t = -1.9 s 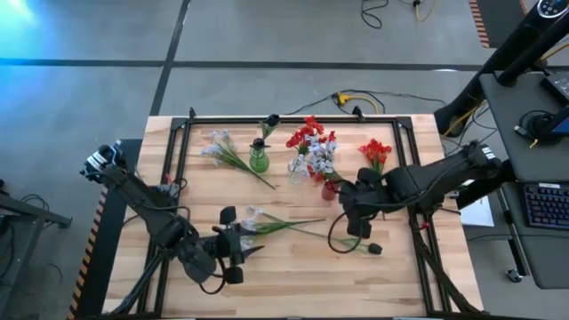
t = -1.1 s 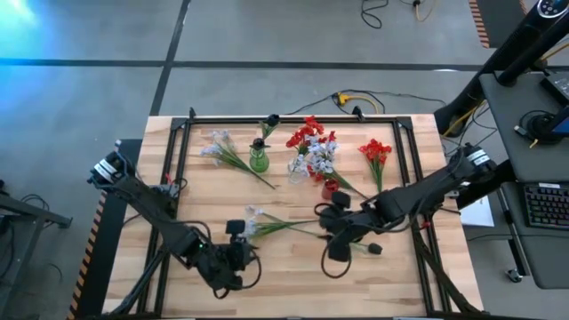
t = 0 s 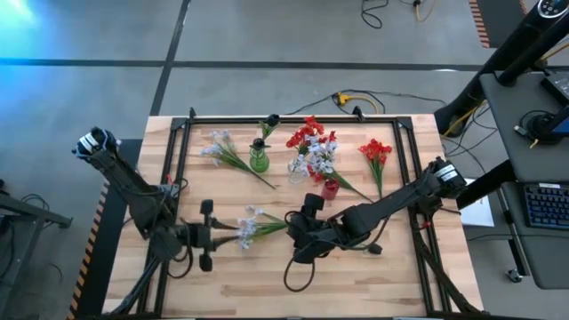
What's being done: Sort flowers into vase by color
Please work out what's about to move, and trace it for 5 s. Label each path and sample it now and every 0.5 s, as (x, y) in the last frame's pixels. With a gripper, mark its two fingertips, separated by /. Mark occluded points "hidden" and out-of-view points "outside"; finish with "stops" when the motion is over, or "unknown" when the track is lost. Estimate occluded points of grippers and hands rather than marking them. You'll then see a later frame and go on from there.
pale blue flower bunch: (267, 228) (267, 228) (267, 228) (267, 228) (267, 228) (267, 228) (267, 227) (266, 225) (264, 224) (262, 215) (261, 201)
robot's left gripper: (239, 231)/(239, 236) (235, 225)/(235, 230) (235, 216)/(236, 222) (236, 220)/(236, 226) (236, 220)/(236, 225) (235, 214)/(235, 220) stops
robot's right gripper: (287, 230)/(290, 216) (295, 223)/(299, 209) (292, 226)/(294, 212) (287, 227)/(290, 213) (280, 230)/(283, 211) (274, 234)/(276, 216) (273, 231)/(275, 216) (273, 227)/(274, 221) (272, 225)/(272, 224) (267, 219)/(267, 219) (265, 210)/(265, 209)

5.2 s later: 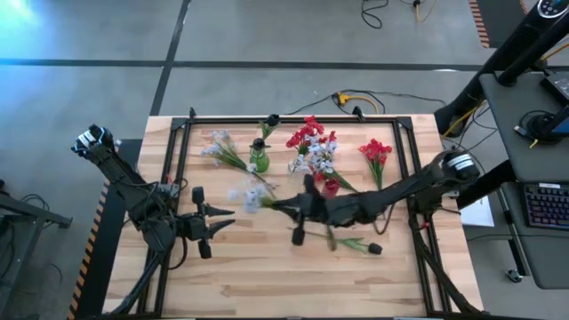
pale blue flower bunch: (260, 196) (304, 177) (307, 177) (310, 177) (325, 175) (338, 165) (346, 158) (350, 159) (354, 160) (351, 161) (338, 164)
robot's right gripper: (273, 203)/(273, 202) (304, 185)/(304, 184) (306, 198)/(306, 198) (316, 189)/(316, 189) (326, 186)/(326, 186) (337, 176)/(338, 176) (345, 160)/(345, 160) (347, 159)/(347, 158) (344, 164)/(344, 164) (337, 169)/(337, 169) (333, 172)/(333, 172)

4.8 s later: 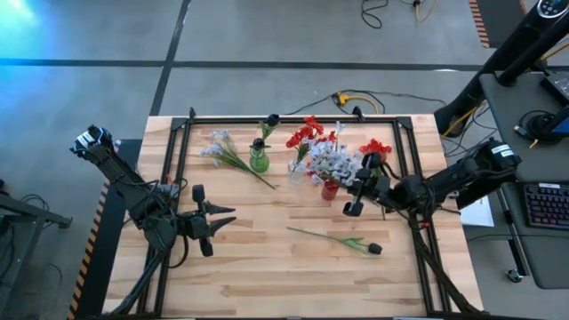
pale blue flower bunch: (342, 163) (332, 165) (325, 166) (321, 167) (320, 168) (321, 169) (320, 170) (320, 171) (319, 171) (322, 166) (325, 164)
robot's right gripper: (335, 170)/(335, 170) (331, 173)/(331, 173) (328, 175)/(328, 174) (327, 176)/(327, 176) (325, 179)/(325, 178) (325, 180)/(326, 177) (323, 181)/(326, 172) (315, 181)/(321, 169) (313, 181)/(318, 169) (315, 176)/(321, 165) (315, 175)/(322, 165)

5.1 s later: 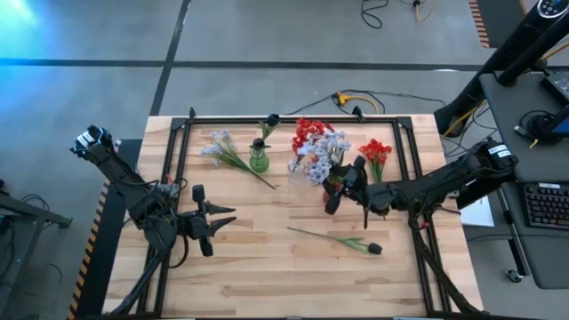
pale blue flower bunch: (325, 164) (332, 164) (332, 168) (332, 171) stops
robot's right gripper: (316, 175)/(323, 165) (317, 181)/(324, 171) (319, 184)/(327, 173) (319, 187)/(328, 175) (319, 186)/(329, 173) (323, 185)/(333, 173) (327, 192)/(336, 180) (332, 191)/(341, 180) (344, 198)/(354, 188) (349, 217)/(359, 208) (358, 224)/(368, 214)

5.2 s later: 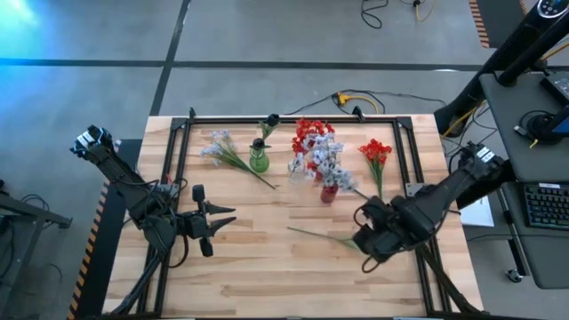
robot's left gripper: (236, 211)/(236, 217) (236, 218)/(237, 223) (242, 239)/(241, 245) (255, 251)/(255, 257) (282, 250)/(282, 255) (304, 243)/(303, 248) (319, 233)/(319, 244) (325, 231)/(324, 243) (324, 233)/(324, 239) (323, 236)/(323, 236) (321, 241)/(321, 241)
robot's right gripper: (364, 227)/(374, 218) (355, 236)/(364, 224) (350, 240)/(358, 228) (352, 248)/(359, 235) (352, 249)/(357, 235) (352, 249)/(357, 235) stops

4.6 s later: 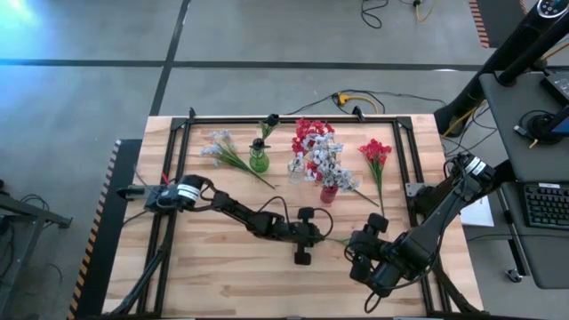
black tulip: (347, 242) (342, 240) (327, 237) (305, 245) (294, 246) (287, 258) (285, 264) (287, 262) (292, 258) (297, 254) (284, 220)
robot's left gripper: (323, 236)/(323, 236) (317, 240)/(317, 240) (302, 232)/(302, 232) (277, 240)/(277, 240) (272, 240)/(272, 240) (276, 245)/(276, 245) (272, 256)/(272, 256) (272, 256)/(272, 256) (274, 252)/(274, 253) (277, 235)/(273, 253) (272, 242)/(266, 260)
robot's right gripper: (347, 250)/(352, 236) (348, 250)/(353, 235) (350, 251)/(354, 235) (350, 251)/(353, 233) (336, 256)/(342, 239) (306, 269)/(312, 250) (287, 271)/(289, 250) (286, 270)/(287, 258) (286, 264)/(286, 264) (291, 257)/(291, 256) (288, 210)/(288, 209)

